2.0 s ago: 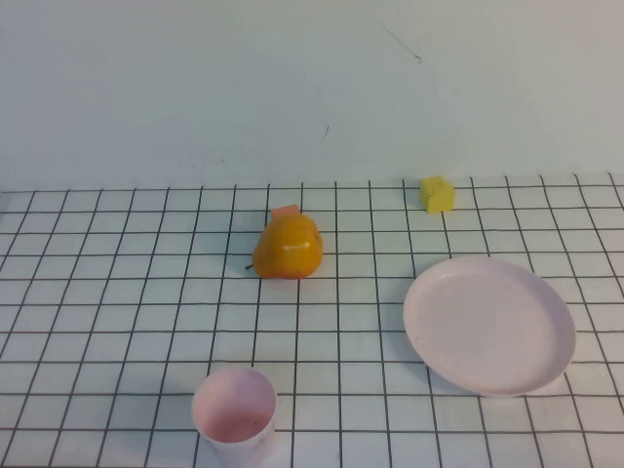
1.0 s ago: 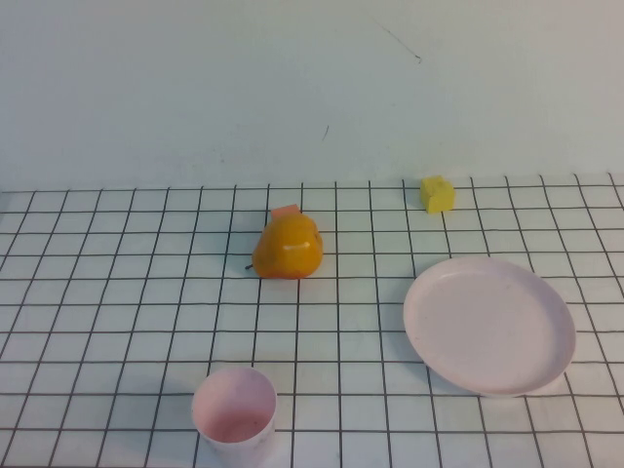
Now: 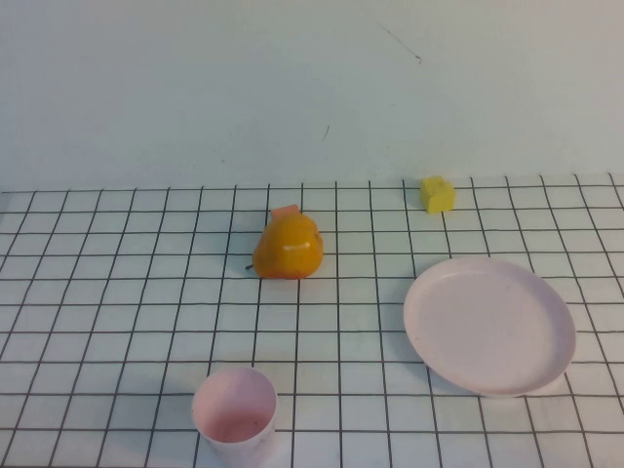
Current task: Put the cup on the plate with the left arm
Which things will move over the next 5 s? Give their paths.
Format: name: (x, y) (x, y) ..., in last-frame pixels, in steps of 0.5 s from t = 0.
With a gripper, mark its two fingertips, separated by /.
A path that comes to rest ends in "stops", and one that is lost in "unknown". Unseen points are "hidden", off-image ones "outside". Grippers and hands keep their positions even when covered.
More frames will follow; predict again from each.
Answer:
pink cup: (235, 418) (235, 418) (235, 418) (235, 418) (235, 418) (235, 418) (235, 418) (235, 418) (237, 415) (246, 401) (256, 387)

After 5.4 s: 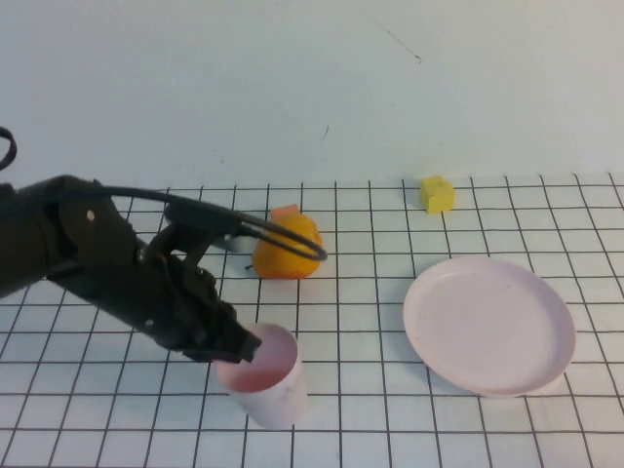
pink cup: (263, 375) (350, 345) (437, 315) (498, 300) (513, 303) stops
black robot gripper: (255, 350)/(237, 361) (347, 325)/(324, 332) (438, 301)/(411, 304) (493, 255)/(462, 255) (465, 129)/(433, 132) (420, 9)/(393, 20) outside (62, 133)/(80, 198) (115, 262)/(118, 327) (56, 407)/(49, 446) outside

